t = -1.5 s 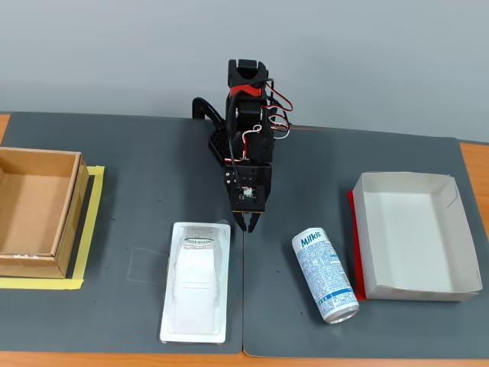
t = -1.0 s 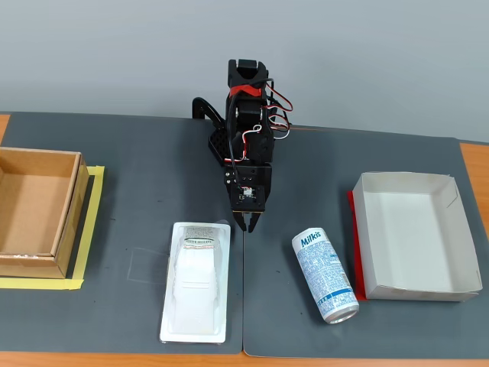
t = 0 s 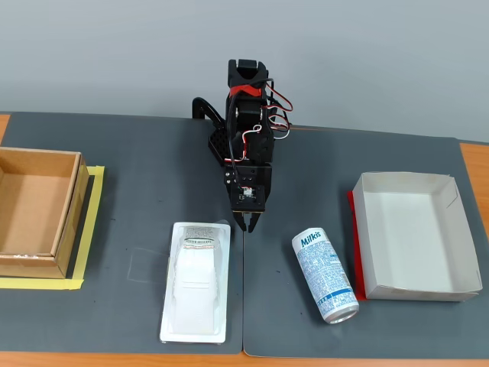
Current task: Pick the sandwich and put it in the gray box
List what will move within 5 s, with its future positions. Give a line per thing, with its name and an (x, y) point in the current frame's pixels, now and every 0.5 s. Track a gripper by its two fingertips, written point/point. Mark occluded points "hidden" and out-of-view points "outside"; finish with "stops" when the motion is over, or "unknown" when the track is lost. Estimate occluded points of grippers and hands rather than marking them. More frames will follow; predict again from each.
gripper: (246, 233)/(246, 233) (246, 233)/(246, 233) (246, 233)/(246, 233) (246, 233)/(246, 233) (257, 221)/(257, 221) (263, 212)/(263, 212) (268, 210)/(268, 210) (231, 193)/(231, 193) (204, 187)/(194, 184) (209, 204)/(166, 202) (214, 233)/(165, 232)

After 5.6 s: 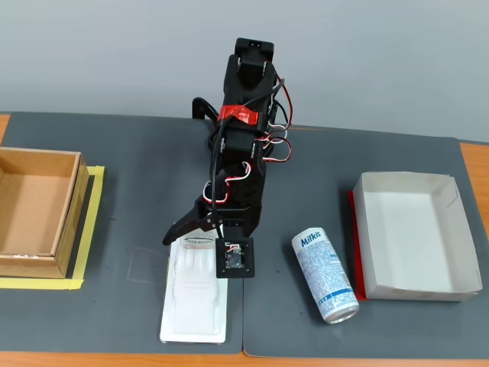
white packaged sandwich: (196, 282) (196, 282) (196, 282) (198, 282) (200, 283) (201, 284) (208, 280) (230, 272) (288, 253) (385, 212) (427, 168)
gripper: (230, 253)/(182, 257) (229, 259)/(182, 264) (228, 268)/(182, 274) (225, 269)/(190, 273) (225, 270)/(206, 272) (226, 268)/(214, 269) (231, 264)/(220, 266) (233, 245)/(222, 246) (285, 225)/(275, 228) (376, 181)/(371, 187) (417, 142)/(417, 149)

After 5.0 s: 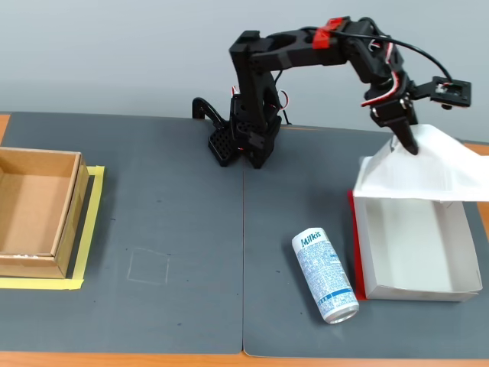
white packaged sandwich: (427, 168) (432, 186) (438, 203) (427, 214) (413, 222) (407, 232) (408, 240) stops
gripper: (417, 142)/(417, 149) (444, 155)/(441, 163) (441, 168)/(434, 176) (440, 171)/(430, 183) (440, 171)/(429, 184) (430, 171)/(411, 190) (429, 172)/(412, 190) (382, 185)/(378, 187) (312, 186)/(311, 186) (268, 202)/(267, 202) (250, 224)/(250, 224)

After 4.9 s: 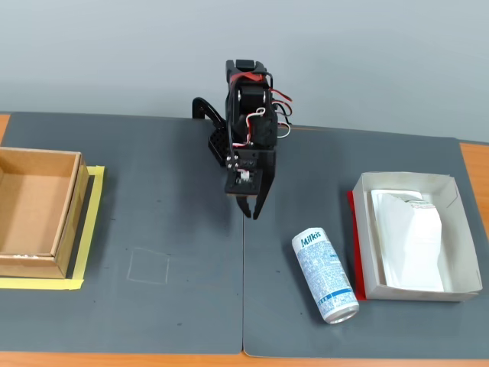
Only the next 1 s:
gripper: (252, 219)/(252, 219) (241, 232)/(240, 232) (242, 233)/(241, 233)

